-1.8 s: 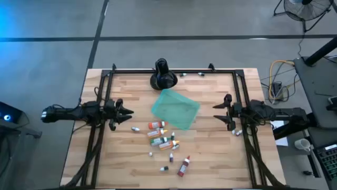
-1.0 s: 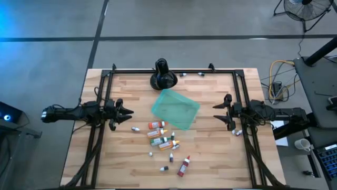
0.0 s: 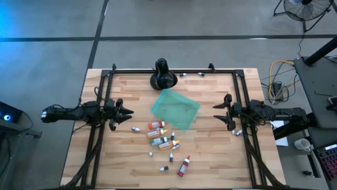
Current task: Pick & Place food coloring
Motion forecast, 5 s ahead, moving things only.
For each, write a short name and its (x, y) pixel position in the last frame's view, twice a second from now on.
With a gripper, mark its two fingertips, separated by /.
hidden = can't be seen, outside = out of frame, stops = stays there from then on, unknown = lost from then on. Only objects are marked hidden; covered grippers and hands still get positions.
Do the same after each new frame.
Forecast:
robot's right gripper: (213, 115)/(212, 108) (213, 115)/(212, 108) (213, 115)/(212, 108) (213, 103)/(213, 102) (218, 91)/(217, 93) (206, 116)/(208, 118) (214, 126)/(217, 121) (233, 133)/(234, 125) (241, 137)/(240, 129) (242, 140)/(245, 133) (237, 133)/(245, 134)

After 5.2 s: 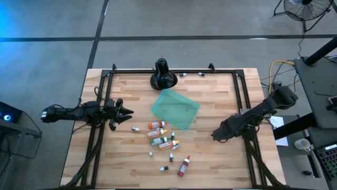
robot's right gripper: (237, 132)/(244, 135) (237, 134)/(245, 137) (237, 134)/(243, 135) (239, 133)/(241, 133) (226, 131)/(228, 131) (197, 119)/(198, 118) (191, 112)/(192, 111) (188, 118)/(189, 116) (187, 117)/(191, 114) (201, 113)/(207, 108) (212, 114)/(216, 108)

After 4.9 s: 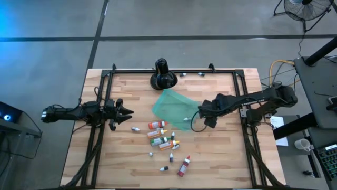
robot's right gripper: (211, 114)/(215, 107) (217, 116)/(221, 110) (211, 120)/(213, 116) (203, 112)/(205, 108) (202, 111)/(203, 107) (200, 110)/(201, 107) (201, 110)/(202, 108) (205, 96)/(206, 95) (193, 103)/(194, 101) (185, 110)/(185, 108) (187, 113)/(188, 110)

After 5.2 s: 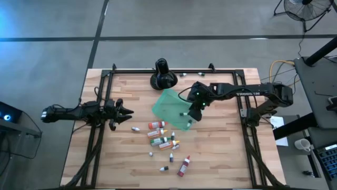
small olive food coloring bottle with white cap: (201, 74) (201, 74) (201, 74) hidden hidden hidden hidden hidden (204, 78) (205, 79) (210, 79)
robot's right gripper: (188, 114)/(189, 110) (190, 96)/(193, 91) (191, 94)/(193, 89) (188, 90)/(191, 87) (186, 86)/(189, 83) (193, 74)/(197, 73) (196, 80)/(200, 79) (198, 76)/(202, 73) (201, 78)/(204, 74) (203, 78)/(204, 76) (204, 80)/(204, 80)

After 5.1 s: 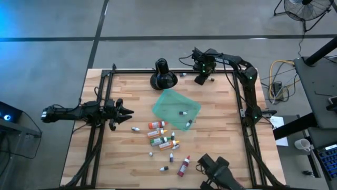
small olive food coloring bottle with white cap: (211, 79) (210, 81) hidden hidden hidden hidden hidden hidden hidden hidden (189, 116)
robot's right gripper: (204, 80)/(204, 80) (203, 75)/(204, 73) (208, 81)/(211, 76) (210, 82)/(212, 76) (209, 83)/(212, 78) (208, 84)/(210, 80) (207, 87)/(207, 86) (196, 84)/(197, 83) (190, 105)/(191, 103) (192, 113)/(193, 111) (189, 107)/(190, 103)

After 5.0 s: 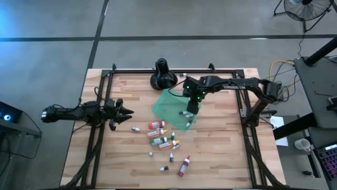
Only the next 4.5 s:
robot's right gripper: (189, 106)/(190, 102) (193, 90)/(195, 86) (185, 94)/(186, 90) (183, 77)/(184, 74) (184, 71)/(185, 69) (182, 68)/(183, 66) (187, 66)/(190, 64) (190, 73)/(193, 69) (186, 71)/(189, 67) (186, 69)/(189, 65)

